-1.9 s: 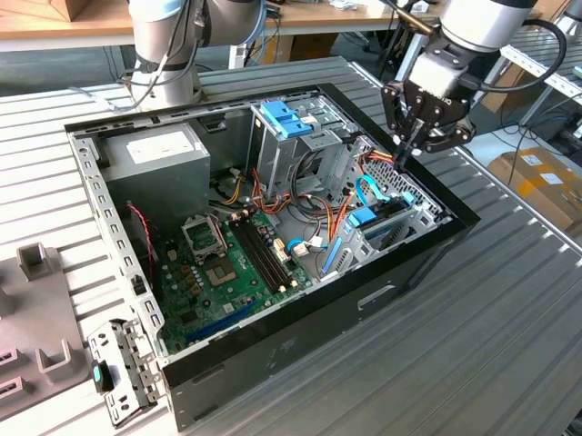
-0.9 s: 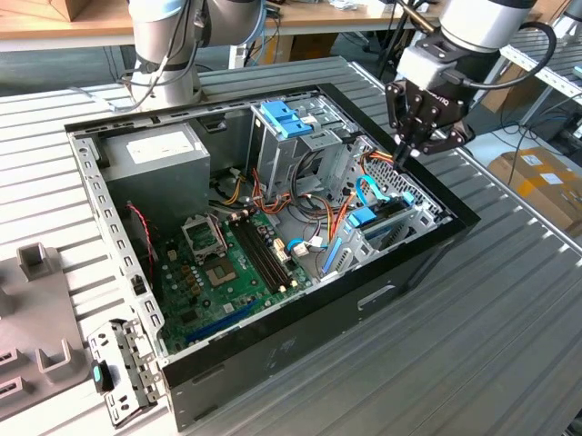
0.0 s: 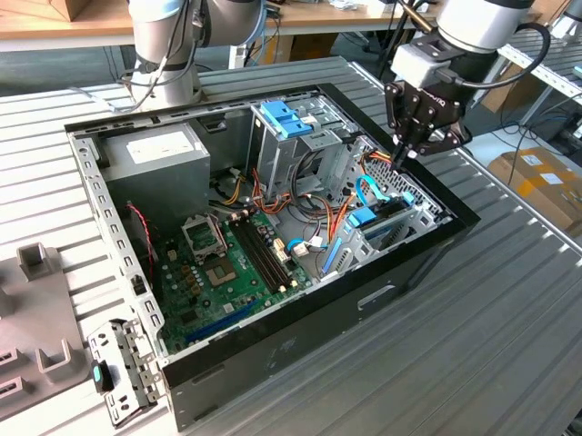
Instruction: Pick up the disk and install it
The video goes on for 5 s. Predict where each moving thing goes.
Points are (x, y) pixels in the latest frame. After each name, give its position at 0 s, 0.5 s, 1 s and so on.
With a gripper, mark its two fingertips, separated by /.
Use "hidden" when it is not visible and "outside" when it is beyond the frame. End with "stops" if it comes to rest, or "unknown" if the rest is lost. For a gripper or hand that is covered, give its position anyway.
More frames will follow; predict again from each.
black power connector with coloured wires: (396, 168) (397, 171) (398, 177) (399, 182) (398, 186) (396, 187) (394, 188) (394, 190) stops
gripper: (398, 160)/(401, 162) (400, 163)/(403, 166) (402, 170)/(406, 173) (403, 175)/(406, 178) (401, 180)/(404, 183) (401, 182)/(404, 185) (398, 180)/(402, 184) (399, 181)/(402, 184) (398, 183)/(402, 187) stops

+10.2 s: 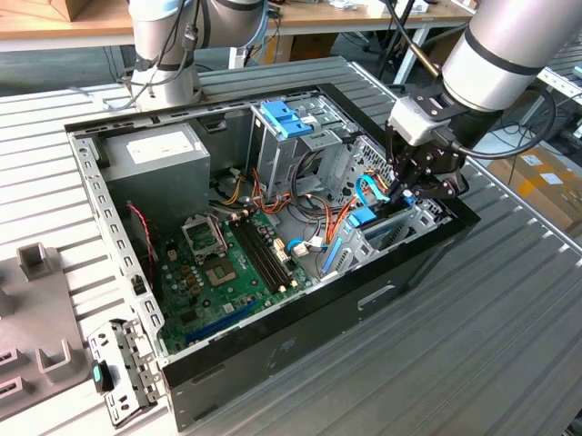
gripper: (394, 194)/(397, 197) (394, 194)/(397, 197) (393, 195)/(396, 199) (393, 196)/(396, 199) (393, 196)/(395, 199) (393, 196)/(395, 199) (390, 193)/(398, 203) (391, 190)/(400, 201) (396, 182)/(405, 193) (403, 170)/(413, 181) (403, 169)/(413, 180)

